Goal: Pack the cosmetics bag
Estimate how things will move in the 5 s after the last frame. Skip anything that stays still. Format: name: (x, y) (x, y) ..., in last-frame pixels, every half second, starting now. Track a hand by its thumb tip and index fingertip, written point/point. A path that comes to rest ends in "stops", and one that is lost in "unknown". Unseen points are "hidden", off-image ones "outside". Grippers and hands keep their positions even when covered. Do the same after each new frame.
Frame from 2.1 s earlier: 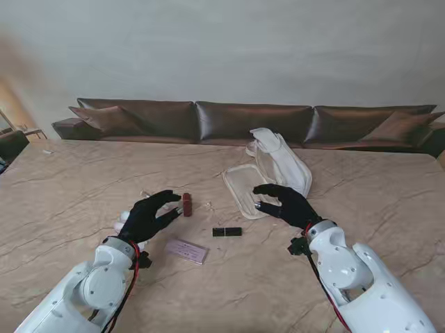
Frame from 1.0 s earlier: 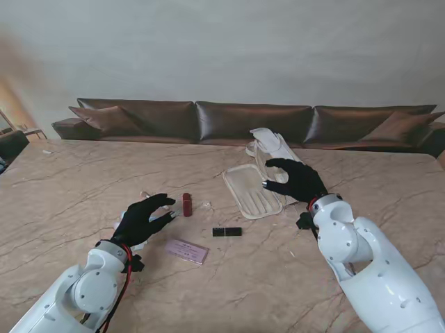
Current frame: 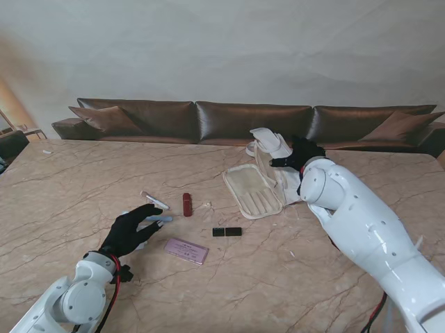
white cosmetics bag: (268, 175) (268, 175) (267, 175) (262, 178) (253, 183) (249, 186) (248, 187) stops
left hand: (162, 223)/(163, 211) (161, 224)/(162, 213) (161, 225)/(161, 215) (162, 226)/(163, 216) (163, 226)/(163, 216) (166, 232)/(171, 220) (173, 247)/(184, 229) (179, 254)/(192, 235) (181, 255)/(190, 239) (181, 256)/(186, 239) (182, 253)/(183, 244)
right hand: (270, 163)/(289, 142) (271, 167)/(287, 146) (275, 172)/(284, 152) (275, 172)/(279, 153) (269, 174)/(270, 155) (264, 177)/(264, 156) (262, 177)/(263, 157) stops

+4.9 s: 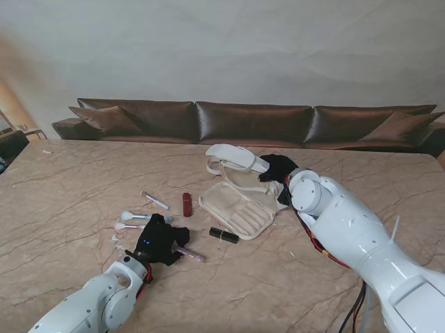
white cosmetics bag: (247, 189) (245, 192) (242, 197) (240, 202) stops
lilac makeup palette: (186, 252) (187, 247) (193, 230) (203, 207) (220, 193) (232, 187) (236, 189) hidden hidden hidden (240, 197)
black lipstick: (224, 235) (224, 236) (222, 239) (220, 243) (219, 244) stops
left hand: (181, 254)/(182, 245) (182, 251)/(187, 240) (189, 234)/(192, 223) (198, 211)/(201, 200) (215, 196)/(218, 187) (225, 189)/(229, 182) (228, 190)/(234, 184) (230, 190)/(235, 182) (225, 193)/(230, 186) (221, 195)/(227, 189) (226, 194)/(230, 188)
right hand: (259, 178)/(259, 158) (258, 179)/(258, 160) (256, 183)/(256, 164) (255, 187)/(255, 168) stops

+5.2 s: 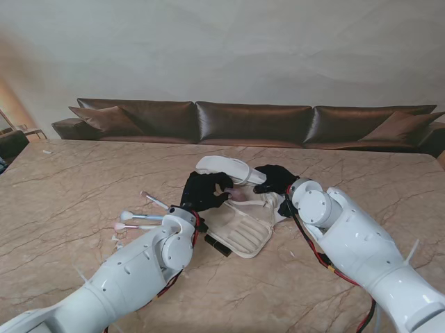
red lipstick: hidden (187, 205) (187, 205) (187, 205) (187, 205) (188, 203) (190, 200) (190, 201) (197, 196) (213, 188) (232, 190)
left hand: (228, 194)/(231, 188) (234, 198)/(236, 191) (218, 200)/(217, 193) (201, 201)/(196, 194) (188, 203)/(181, 195) (190, 204)/(186, 196) (190, 206)/(186, 194) (189, 205)/(186, 195) (193, 201)/(193, 190) (207, 194)/(209, 182) (225, 194)/(230, 183)

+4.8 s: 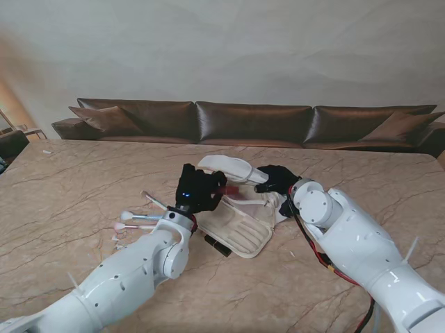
red lipstick: (227, 190) (238, 189) (236, 197) stops
left hand: (220, 195)/(225, 184) (231, 193)/(236, 183) (233, 191)/(240, 179) (214, 200)/(218, 191) (197, 232)/(199, 226) (190, 251)/(193, 244) (193, 247)/(197, 235) (199, 246)/(203, 233) (200, 252)/(201, 243) (204, 252)/(209, 235) (209, 253)/(212, 238)

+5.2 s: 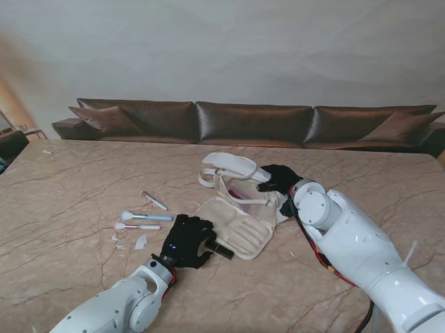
black lipstick: (219, 250) (216, 251) (209, 254) (203, 255) (201, 248) (200, 235) (214, 217) (229, 199) (235, 194) (235, 197) (234, 201)
left hand: (211, 253)/(213, 241) (208, 253)/(211, 242) (202, 255)/(205, 245) (198, 257)/(200, 248) (199, 252)/(202, 242) (196, 239)/(201, 228) (210, 220)/(215, 210) (224, 202)/(230, 191) (230, 196)/(234, 187) (229, 200)/(232, 192) (228, 204)/(230, 198)

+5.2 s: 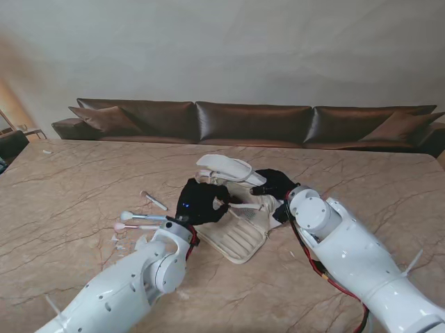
white cosmetics bag: (235, 206) (232, 207) (228, 207) stops
lilac makeup palette: (238, 205) (234, 204) (231, 203) (229, 203) (228, 203) (226, 203) (227, 202) hidden hidden hidden hidden
black lipstick: (234, 203) (233, 204) (231, 204) (229, 201) (228, 201) stops
left hand: (227, 206)/(229, 200) (236, 223)/(238, 217) (242, 225)/(245, 220) (247, 220)/(248, 213) (250, 220)/(248, 213) (248, 217)/(247, 210) (248, 214)/(246, 207) (245, 212)/(245, 206) stops
right hand: (250, 191)/(252, 173) (247, 192)/(250, 174) (244, 193)/(247, 176) (242, 193)/(246, 176) (241, 193)/(244, 176) (240, 194)/(244, 177) (240, 195)/(247, 180) (250, 204)/(254, 185) (256, 216)/(261, 191) (258, 224)/(264, 196) (256, 224)/(262, 198)

